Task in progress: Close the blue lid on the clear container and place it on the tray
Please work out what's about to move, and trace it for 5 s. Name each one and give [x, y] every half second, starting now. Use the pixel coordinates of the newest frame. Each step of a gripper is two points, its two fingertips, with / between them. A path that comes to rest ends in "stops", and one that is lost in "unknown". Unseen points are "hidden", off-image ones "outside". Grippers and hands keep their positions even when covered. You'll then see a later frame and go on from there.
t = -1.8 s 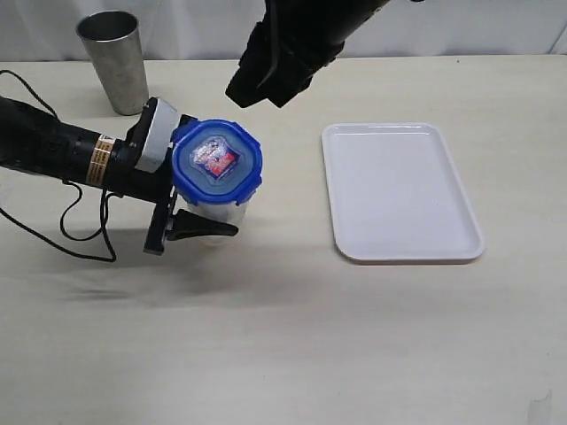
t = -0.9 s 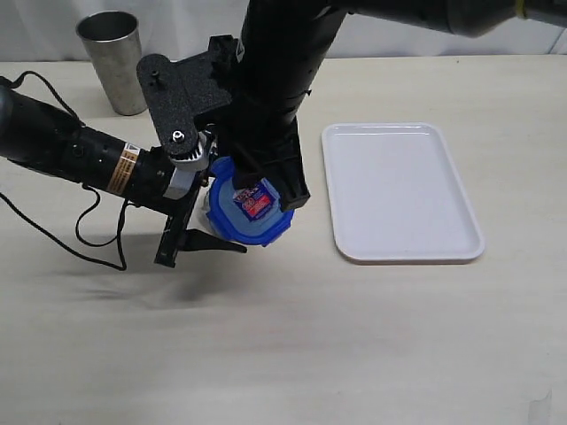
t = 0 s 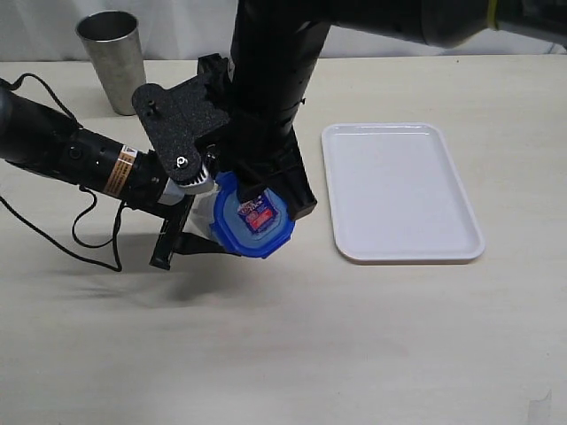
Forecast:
clear container with blue lid: [241, 211] [241, 212] [240, 224] [240, 219] [247, 190] [252, 161] [250, 151] stops
robot's left gripper: [264, 195]/[245, 253] [264, 195]/[245, 253] [263, 199]/[242, 257] [261, 200]/[239, 259] [274, 176]/[264, 235] [272, 156]/[275, 206] [266, 146]/[278, 187] stops
robot's right gripper: [242, 217]/[222, 188] [243, 218]/[222, 190] [250, 228]/[231, 205] [245, 226]/[229, 205] [225, 158]/[222, 129] [222, 81]/[227, 61] outside outside outside outside outside

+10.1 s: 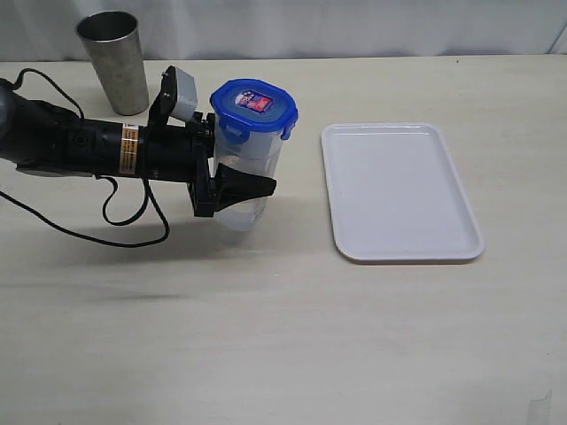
clear container with blue lid: [250, 153] [250, 153] [250, 153] [246, 132] [253, 125] [281, 112] [312, 122] [328, 127] [345, 132] [403, 158] [385, 121]
robot's left gripper: [264, 148]/[277, 188] [264, 148]/[276, 188] [264, 148]/[276, 188] [263, 138]/[278, 176] [252, 118]/[279, 153] [277, 94]/[296, 142] [309, 89]/[305, 144] [316, 79]/[306, 135] [312, 74]/[301, 131] [376, 133]/[401, 187] [418, 121]/[459, 169]

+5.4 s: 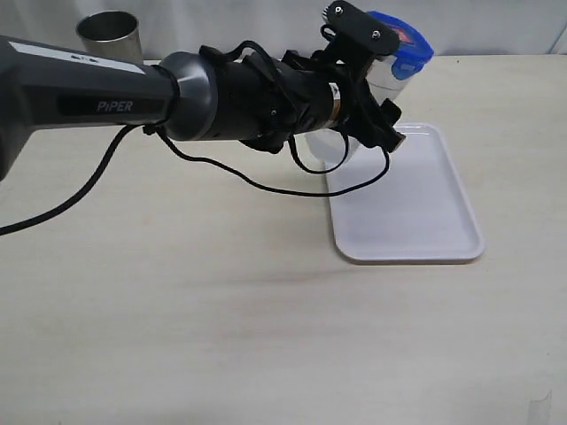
clear container with blue lid: [370, 91] [322, 50] [283, 34] [330, 84] [369, 114] [408, 143] [423, 158] [420, 164] [418, 166] [413, 163] [410, 161]
robot's left gripper: [350, 82]/[395, 116] [294, 42]/[338, 79] [277, 30]/[315, 43] [349, 74]/[371, 114] [377, 110]/[404, 152] [429, 152]/[453, 193] [420, 159]/[445, 198] [417, 152]/[449, 197] [411, 156]/[441, 212] [381, 158]/[405, 211] [357, 150]/[380, 200]

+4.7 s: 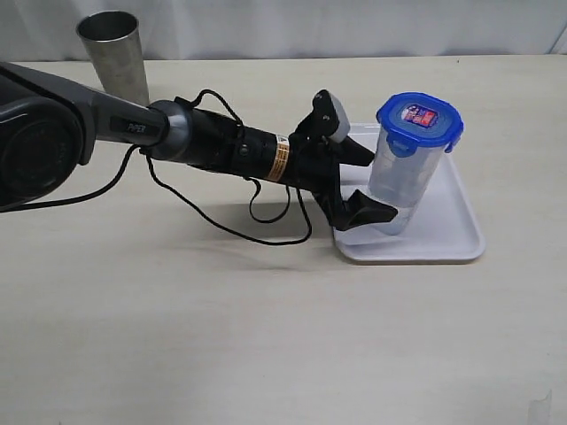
robot's left gripper: [376, 163]/[397, 217] [343, 149]/[365, 197] [311, 112]/[344, 157] [299, 118]/[303, 123] [200, 90]/[200, 90] [115, 50]/[115, 50] [130, 46]/[130, 46] [148, 62]/[148, 62] [53, 11]/[53, 11] outside outside

